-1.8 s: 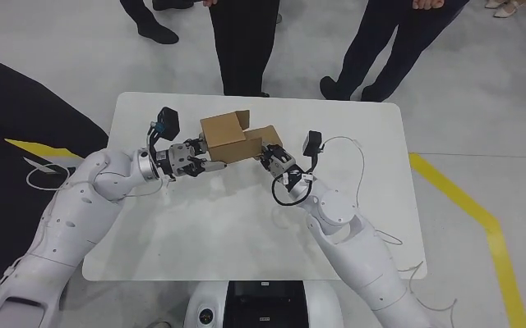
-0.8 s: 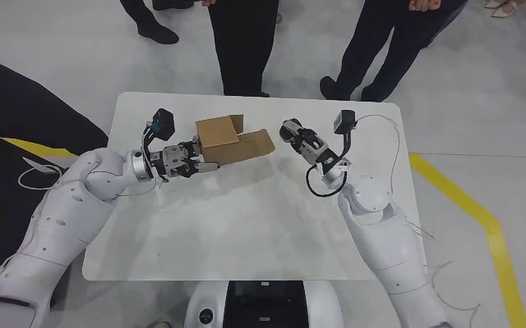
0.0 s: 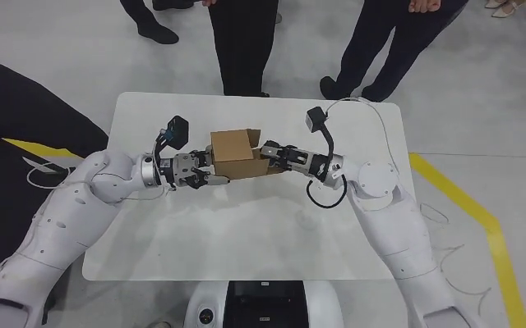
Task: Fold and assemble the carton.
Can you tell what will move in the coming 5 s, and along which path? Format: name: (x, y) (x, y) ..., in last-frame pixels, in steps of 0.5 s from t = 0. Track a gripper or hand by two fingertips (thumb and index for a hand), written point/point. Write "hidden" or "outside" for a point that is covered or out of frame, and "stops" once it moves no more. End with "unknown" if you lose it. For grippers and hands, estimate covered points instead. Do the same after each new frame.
brown cardboard carton: (239, 154) (246, 160) (253, 166) (254, 166) (255, 166) (256, 167) (258, 168) (256, 170) (253, 173) (250, 173) (249, 171)
human hand on the right: (409, 9)/(417, 12) (414, 9)/(422, 12) (419, 8)/(426, 12) (417, 11)/(428, 13) (415, 13)/(428, 14) (417, 14)/(430, 17) (420, 15)/(433, 17) (421, 17)/(434, 19) (419, 18)/(431, 20) (417, 17)/(429, 19) (413, 16)/(425, 18)
robot's left gripper: (225, 153)/(229, 182) (234, 160)/(236, 190) (239, 162)/(239, 191) (240, 162)/(240, 190) (240, 162)/(240, 190) (238, 157)/(237, 193) (216, 130)/(215, 166) (216, 131)/(218, 167) (224, 134)/(226, 170) stops
robot's right gripper: (260, 150)/(260, 150) (251, 157)/(251, 157) (241, 169)/(241, 169) (233, 170)/(233, 170) (232, 169)/(232, 169) (233, 167)/(233, 167) (235, 167)/(235, 167) (232, 170)/(232, 170) (229, 174)/(229, 174) (226, 175)/(226, 175) (224, 174)/(224, 174)

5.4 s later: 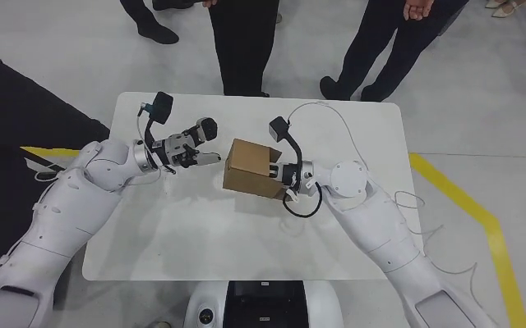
robot's left gripper: (216, 125)/(219, 162) (226, 146)/(228, 189) (233, 146)/(235, 192) (239, 149)/(240, 196) (244, 154)/(245, 188) (239, 150)/(241, 181) (236, 150)/(238, 181) (233, 145)/(234, 188) (238, 150)/(236, 185) (243, 153)/(239, 186) (246, 157)/(243, 180)
robot's right gripper: (229, 169)/(229, 169) (236, 162)/(236, 162) (233, 168)/(233, 168) (232, 167)/(232, 167) (231, 166)/(231, 166) (230, 160)/(237, 163) (231, 159)/(236, 161) (234, 162)/(234, 162) stops

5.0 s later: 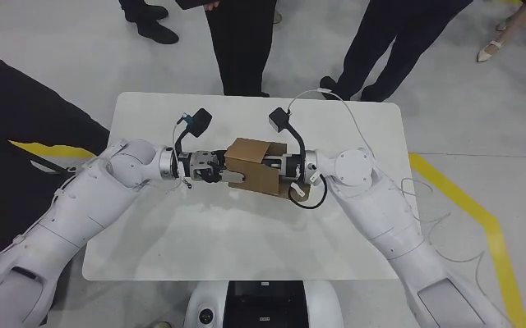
brown cardboard carton: (256, 167) (252, 160) (253, 159) (252, 157) (256, 159) (254, 159) (253, 159) (253, 155) (246, 148) (237, 142) (228, 135)
human hand on the right: outside (447, 14)/(458, 18) (431, 17)/(441, 21) (422, 14)/(431, 18) (415, 11)/(423, 15) (414, 11)/(422, 16) (415, 13)/(422, 17) stops
robot's left gripper: (246, 157)/(243, 180) (238, 149)/(236, 168) (236, 148)/(235, 168) (230, 140)/(228, 174) (231, 146)/(227, 181) (237, 145)/(233, 185) (242, 144)/(238, 182) (243, 145)/(241, 171) (234, 139)/(233, 163) (224, 134)/(225, 158) (212, 128)/(216, 151)
robot's right gripper: (232, 165)/(232, 165) (236, 156)/(240, 158) (231, 156)/(234, 158) (228, 151)/(228, 151) (231, 154)/(231, 154) (231, 157)/(231, 157) (228, 156)/(228, 155) (229, 151)/(229, 151) (240, 141)/(244, 140) (256, 127)/(260, 127) (261, 127)/(261, 127)

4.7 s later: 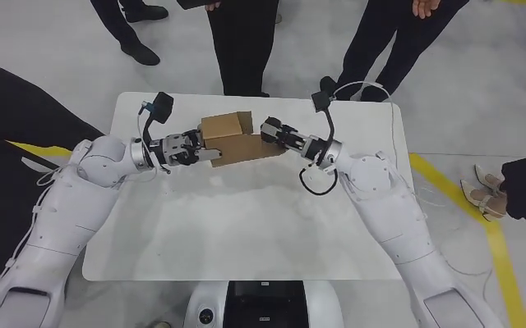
brown cardboard carton: (233, 139) (225, 133) (229, 136) (232, 142) (236, 148) (238, 152) (238, 151) (238, 152) (239, 150) (236, 152) (234, 154)
human hand on the right: (414, 15)/(422, 19) (416, 16)/(423, 20) (416, 16)/(424, 20) (418, 17)/(425, 20) (420, 18)/(427, 20) (420, 17)/(427, 19) (418, 15)/(426, 17) (419, 12)/(428, 14) (422, 7)/(431, 10) (414, 12)/(422, 15) (406, 16)/(414, 21)
robot's left gripper: (218, 132)/(221, 155) (210, 127)/(216, 150) (218, 130)/(222, 156) (221, 136)/(225, 163) (222, 137)/(225, 164) (225, 143)/(228, 170) (224, 140)/(227, 168) (227, 140)/(230, 167) (224, 137)/(228, 165) (215, 134)/(220, 166) (215, 140)/(219, 176)
robot's right gripper: (261, 126)/(261, 126) (259, 130)/(259, 130) (252, 135)/(252, 135) (242, 139)/(242, 139) (248, 133)/(249, 133) (269, 122)/(269, 122) (259, 129)/(259, 129) (244, 140)/(244, 140) (264, 129)/(265, 130) (291, 129)/(291, 129) (292, 149)/(292, 149)

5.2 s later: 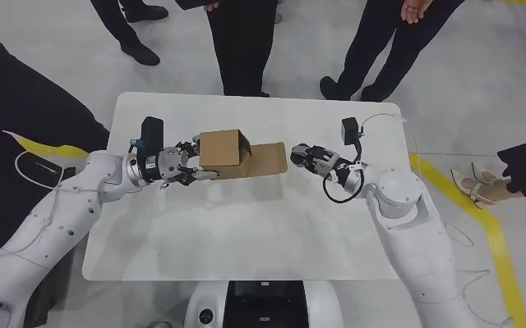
brown cardboard carton: (233, 155) (232, 154) (233, 156) (236, 160) (236, 164) stops
human hand on the right: (403, 18)/(410, 23) (410, 18)/(418, 23) (411, 16)/(420, 22) (407, 12)/(417, 20) (412, 15)/(422, 19) (413, 16)/(423, 18) (416, 18)/(426, 21) (419, 21)/(428, 23) (410, 19)/(419, 22) (397, 15)/(405, 19) (387, 12)/(394, 16)
robot's left gripper: (215, 140)/(219, 176) (215, 139)/(219, 174) (216, 143)/(220, 178) (222, 146)/(225, 180) (225, 150)/(229, 184) stops
robot's right gripper: (292, 149)/(292, 149) (291, 157)/(291, 158) (281, 163)/(281, 164) (269, 162)/(269, 163) (263, 160)/(265, 165) (262, 160)/(264, 166) (261, 158)/(263, 165) (263, 157)/(263, 164) (264, 159)/(265, 167) (264, 160)/(265, 166) (257, 162)/(259, 167)

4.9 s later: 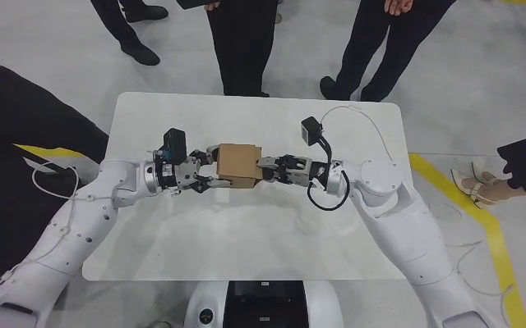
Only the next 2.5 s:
brown cardboard carton: (239, 166) (238, 163) (243, 153) (242, 163) (238, 153) (238, 153)
human hand on the right: (385, 11)/(393, 15) (391, 16)/(399, 20) (399, 16)/(408, 19) (400, 13)/(408, 16) (398, 13)/(405, 16) (405, 19)/(413, 22)
robot's left gripper: (227, 150)/(231, 184) (227, 150)/(232, 181) (228, 153)/(232, 178) (229, 163)/(232, 178) (212, 141)/(219, 166) (189, 130)/(205, 174)
robot's right gripper: (257, 162)/(259, 167) (254, 161)/(256, 166) (257, 152)/(262, 164) (266, 148)/(269, 161) (281, 142)/(282, 152) (313, 133)/(319, 146)

